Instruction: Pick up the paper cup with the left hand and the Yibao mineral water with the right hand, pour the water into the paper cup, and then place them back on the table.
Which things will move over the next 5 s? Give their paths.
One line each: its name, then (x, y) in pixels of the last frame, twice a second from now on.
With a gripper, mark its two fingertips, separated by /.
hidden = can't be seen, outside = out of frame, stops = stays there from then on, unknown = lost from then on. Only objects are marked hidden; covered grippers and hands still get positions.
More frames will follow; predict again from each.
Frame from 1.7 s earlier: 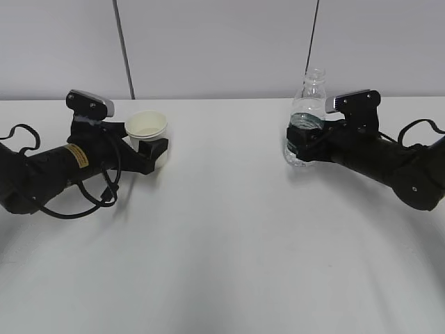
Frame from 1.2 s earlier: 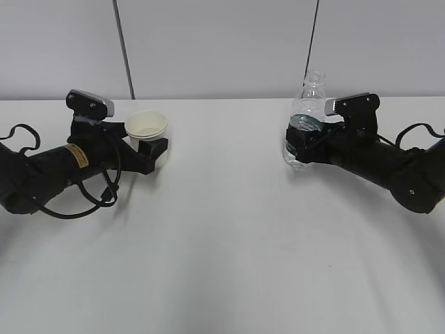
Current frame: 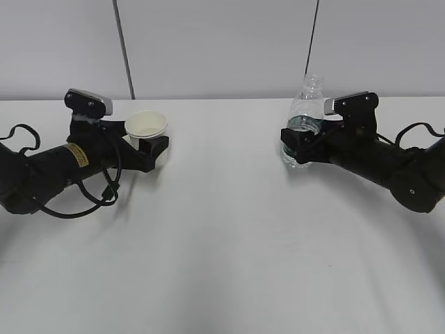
robot's left gripper: (138, 129)/(163, 140) (137, 114)/(162, 125) (132, 97)/(158, 107) (132, 97)/(158, 107) (131, 92)/(157, 102) (132, 96)/(158, 105) (123, 82)/(151, 92) (102, 77)/(133, 85) (75, 80)/(108, 85) (48, 72)/(85, 75) (31, 86)/(70, 88)
robot's right gripper: (287, 135)/(314, 127) (288, 133)/(316, 125) (289, 131)/(318, 123) (292, 115)/(321, 107) (296, 95)/(327, 88) (301, 78)/(333, 71) (310, 63)/(343, 58) (314, 50)/(346, 45) (330, 43)/(363, 38) (345, 38)/(381, 33) (385, 42)/(426, 38)

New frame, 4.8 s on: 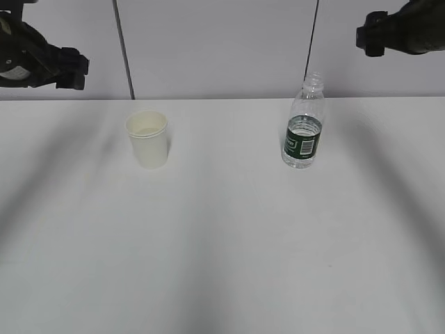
robot's left gripper: (38, 78)/(76, 81) (24, 95)/(64, 97) (21, 128)/(62, 130) (14, 139)/(56, 140) outside/(20, 163) outside outside stops
robot's right gripper: (365, 41)/(403, 36) (405, 46)/outside (429, 75)/outside (429, 125)/outside (444, 125)/outside outside outside stops

